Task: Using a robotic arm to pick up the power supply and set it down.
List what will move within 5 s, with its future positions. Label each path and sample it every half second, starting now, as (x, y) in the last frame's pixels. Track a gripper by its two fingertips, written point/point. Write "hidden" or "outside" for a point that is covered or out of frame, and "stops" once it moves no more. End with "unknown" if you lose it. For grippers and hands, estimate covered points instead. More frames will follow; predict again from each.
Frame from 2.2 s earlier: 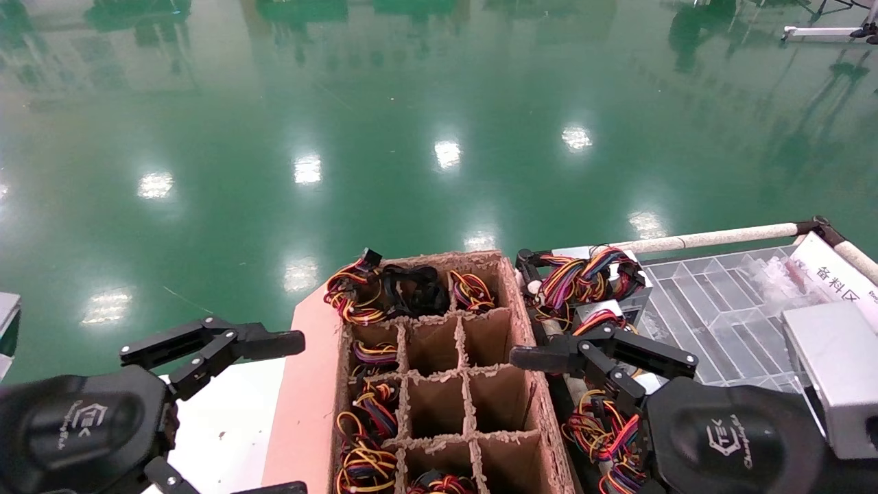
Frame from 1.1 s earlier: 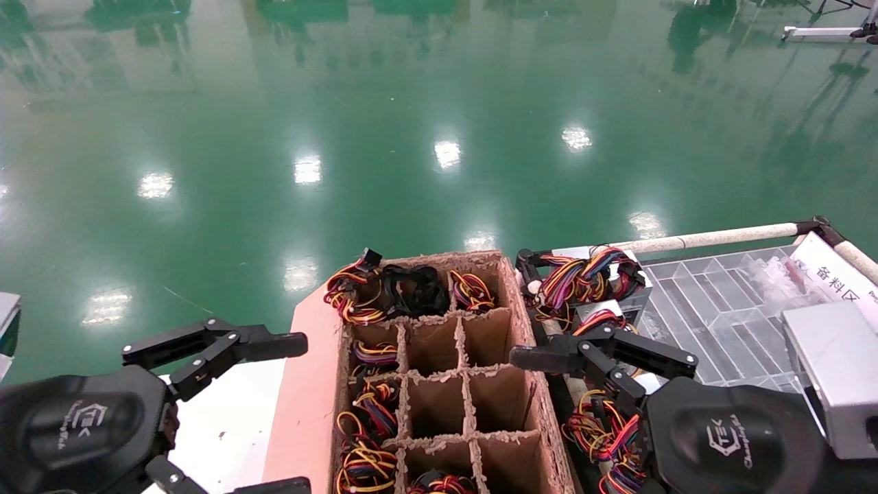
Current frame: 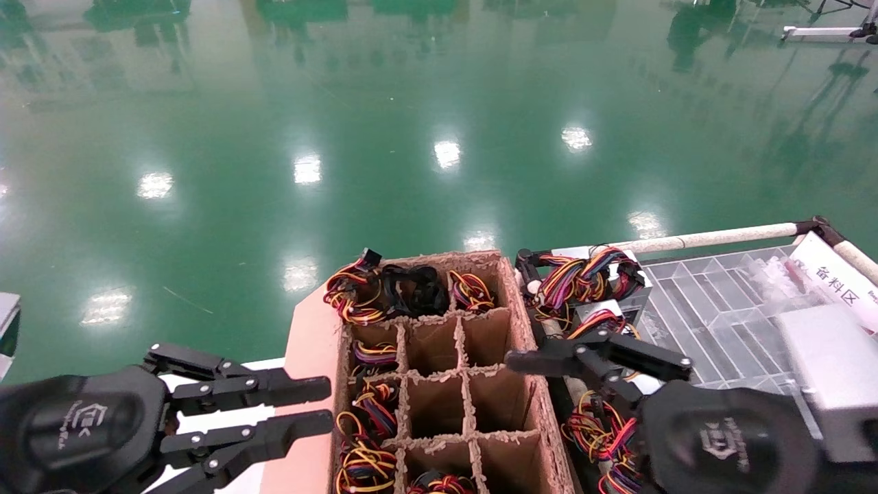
grey power supply with coloured cables: (472, 313) (472, 313) (472, 313) (472, 313) (472, 313) (472, 313) (472, 313) (471, 306) (471, 273) (503, 224) (585, 190)
robot's left gripper: (327, 418)/(326, 377) (329, 401)/(329, 392) (329, 400)/(329, 393) (329, 400)/(329, 393) (329, 405)/(328, 388) (325, 429)/(323, 369) (310, 466)/(309, 346) (301, 481)/(302, 338) stops
robot's right gripper: outside/(515, 381) (493, 463)/(500, 384) (487, 402)/(500, 345) (474, 325)/(496, 282) (451, 309)/(473, 272) (452, 305)/(468, 280) (459, 299)/(465, 290) (461, 278)/(463, 276) (464, 223)/(466, 221) (481, 140)/(483, 137) (585, 85)/(587, 82)

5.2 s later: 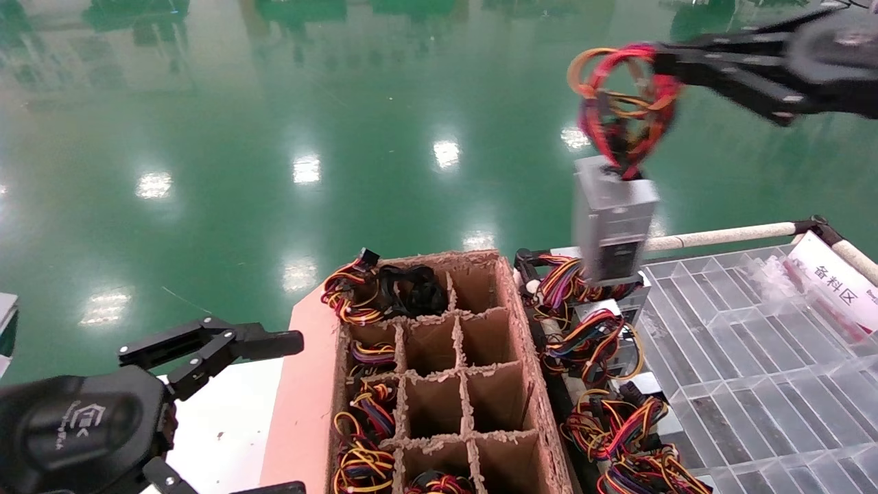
grey power supply with coloured cables: (617, 177) (644, 213) (671, 250) (671, 278) (665, 295) (665, 301) (668, 296) (660, 309) (653, 311) (646, 306) (651, 311)
robot's right gripper: (655, 81)/(657, 77) (735, 133)/(737, 129) (716, 165)/(718, 163) (710, 200)/(711, 197) (688, 223)/(689, 220) (689, 228)/(690, 225) (700, 230)/(702, 228) (682, 249)/(684, 247) (670, 256)/(672, 253) (667, 246)/(668, 244) (698, 258)/(700, 256)

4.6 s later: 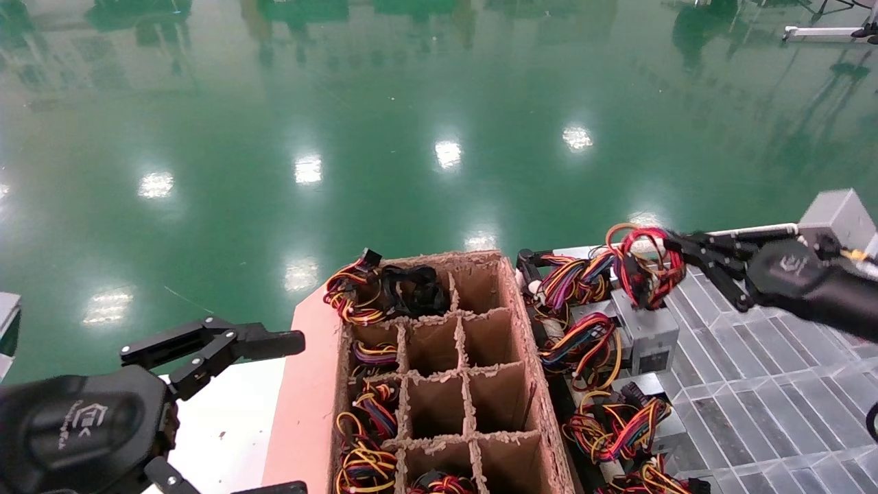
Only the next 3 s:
grey power supply with coloured cables: (645, 305) (653, 312) (661, 319) (666, 327) (658, 338) stops
robot's right gripper: (670, 248)/(671, 246) (704, 261)/(706, 260) (715, 274)/(718, 272) (711, 274)/(721, 266) (705, 261)/(733, 241) (679, 260)/(715, 224) (634, 281)/(663, 230)

